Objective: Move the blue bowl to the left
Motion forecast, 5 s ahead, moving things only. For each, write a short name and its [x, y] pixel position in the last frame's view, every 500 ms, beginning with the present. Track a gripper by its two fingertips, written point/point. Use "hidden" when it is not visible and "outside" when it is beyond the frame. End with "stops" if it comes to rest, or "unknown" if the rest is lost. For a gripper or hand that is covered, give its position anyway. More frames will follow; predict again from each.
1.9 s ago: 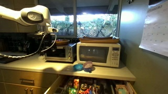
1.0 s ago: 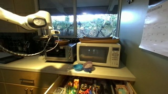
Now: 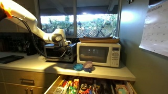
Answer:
gripper: [70, 59]/[64, 59] [73, 61]/[66, 61] [73, 63]/[66, 63] [74, 65]/[68, 65] [75, 66]/[71, 66] [74, 66]/[73, 66] [75, 67]/[73, 67] [74, 66]/[74, 66] [74, 66]/[74, 66] [74, 66]/[74, 66] [74, 65]/[74, 65]

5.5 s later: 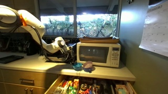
blue bowl: [77, 66] [72, 64] [65, 63] [58, 61] [52, 61] [48, 61] [45, 61] [42, 61] [41, 61] [40, 61] [38, 60]
gripper: [74, 64]/[73, 65] [69, 64]/[68, 64] [62, 61]/[62, 61] [54, 61]/[54, 61] [48, 61]/[48, 62] [44, 61]/[44, 62] [41, 61]/[40, 62] [38, 62]/[37, 62] [37, 61]/[37, 61] [37, 61]/[37, 61] [35, 61]/[35, 61]

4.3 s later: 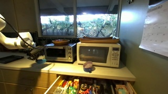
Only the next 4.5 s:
blue bowl: [41, 61] [39, 61] [37, 60] [34, 59] [32, 58] [31, 58] [32, 59] stops
gripper: [37, 61]/[37, 61] [37, 61]/[36, 61] [33, 60]/[32, 60] [30, 59]/[29, 59] [29, 58]/[28, 59] [29, 59]/[28, 59] [29, 60]/[29, 60] [30, 60]/[29, 61] [29, 57]/[27, 60] [33, 52]/[28, 56]

